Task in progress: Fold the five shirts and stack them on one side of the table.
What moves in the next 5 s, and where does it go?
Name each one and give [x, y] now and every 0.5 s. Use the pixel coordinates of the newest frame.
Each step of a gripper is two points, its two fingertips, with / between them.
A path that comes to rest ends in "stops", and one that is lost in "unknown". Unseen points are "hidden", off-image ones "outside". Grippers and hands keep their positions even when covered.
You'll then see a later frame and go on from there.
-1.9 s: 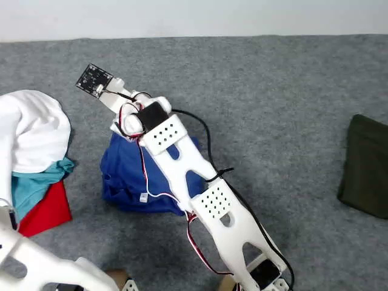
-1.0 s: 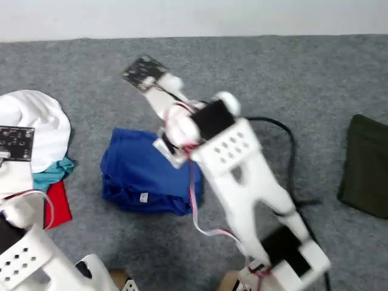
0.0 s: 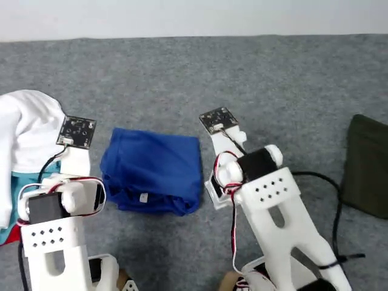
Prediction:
blue shirt: [152, 171] [152, 171] [153, 172] [154, 173] [154, 170] [161, 173] [161, 173] [161, 175] [163, 177] [165, 180] [166, 181]
left gripper: [89, 179]/[81, 178] [91, 182]/[84, 181] [92, 183]/[85, 182] [92, 183]/[85, 182] [92, 183]/[85, 182] [90, 179]/[82, 178] [76, 179]/[69, 178] [76, 179]/[69, 178] [75, 179]/[68, 178] [75, 179]/[68, 178] [72, 179]/[64, 178]
right gripper: [217, 178]/[228, 173] [188, 189]/[198, 183] [179, 195]/[189, 189] [185, 195]/[191, 190] [187, 178]/[192, 173] [207, 181]/[212, 177] [191, 189]/[203, 180] [185, 172]/[197, 161] [181, 189]/[191, 181] [176, 193]/[186, 186] [153, 189]/[162, 179]

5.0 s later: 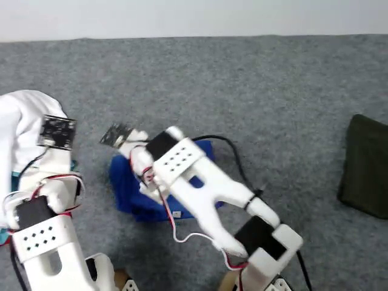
left gripper: [72, 179]/[64, 178] [30, 183]/[23, 185] [27, 182]/[19, 184] [79, 170]/[72, 169] [110, 167]/[102, 164] [129, 178]/[116, 174] [138, 182]/[123, 178] [138, 178]/[127, 175] [139, 183]/[126, 179] [137, 186]/[126, 182] [126, 182]/[121, 179]
right gripper: [153, 189]/[162, 179] [128, 216]/[135, 206] [138, 178]/[147, 169] [189, 137]/[200, 132] [249, 124]/[262, 123] [288, 163]/[300, 166] [295, 174]/[307, 177] stops

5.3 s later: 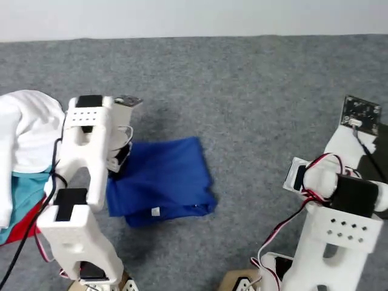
blue shirt: [159, 181] [159, 182] [159, 182] [159, 182] [160, 183] [160, 183] [162, 184] [165, 186] stops
left gripper: [117, 179]/[112, 177] [122, 193]/[111, 189] [122, 172]/[108, 168] [68, 149]/[56, 149] [27, 171]/[16, 175] [32, 178]/[22, 181] [36, 184]/[27, 187] [36, 185]/[27, 187] [36, 185]/[27, 187] [42, 187]/[30, 190] [50, 191]/[35, 195]
right gripper: [295, 175]/[307, 178] [295, 175]/[307, 178] [285, 172]/[297, 175] [251, 167]/[272, 164] [218, 175]/[238, 168] [208, 183]/[223, 179] [203, 192]/[212, 190] [204, 193]/[215, 191] [201, 192]/[214, 189] [198, 194]/[213, 191] [195, 195]/[212, 193]

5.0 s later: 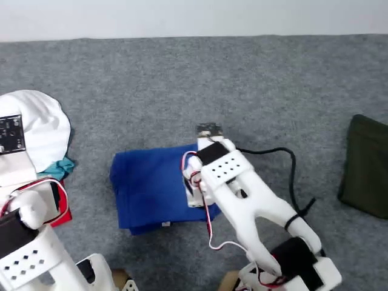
blue shirt: [166, 187] [166, 187] [166, 188] [175, 189] [193, 175] [208, 156] [213, 148] stops
right gripper: [195, 195]/[212, 193] [183, 195]/[200, 192] [187, 198]/[197, 195] [206, 195]/[212, 193] [231, 173]/[236, 170] [248, 146]/[254, 140] [244, 133]/[253, 124] [212, 141]/[225, 132] [178, 161]/[190, 151] [173, 161]/[185, 151] [184, 149]/[197, 141]

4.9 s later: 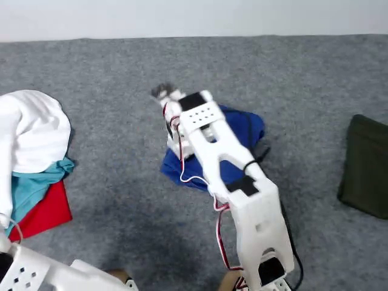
blue shirt: [213, 146] [210, 149] [207, 151] [204, 154] [204, 154] [204, 154] [204, 154] [206, 152] [230, 150] [278, 148] [321, 145]
right gripper: [182, 150]/[195, 141] [192, 146]/[205, 140] [201, 143]/[216, 139] [210, 139]/[227, 138] [218, 145]/[235, 146] [215, 147]/[235, 149] [213, 153]/[229, 154] [223, 152]/[232, 152] [251, 149]/[256, 149] [298, 144]/[303, 144] [339, 137]/[345, 137]

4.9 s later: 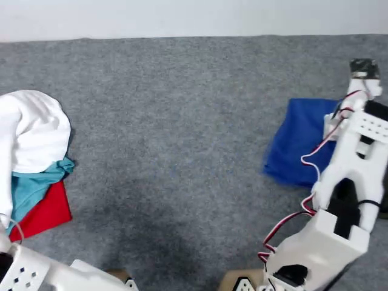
blue shirt: [315, 144] [344, 145] [352, 152] [360, 157] [374, 158] [375, 160] [381, 162] [385, 162] stops
right gripper: [333, 137]/[339, 137] [362, 139]/[367, 139] [374, 147]/[379, 146] [383, 152]/[386, 152] outside outside outside outside outside outside outside

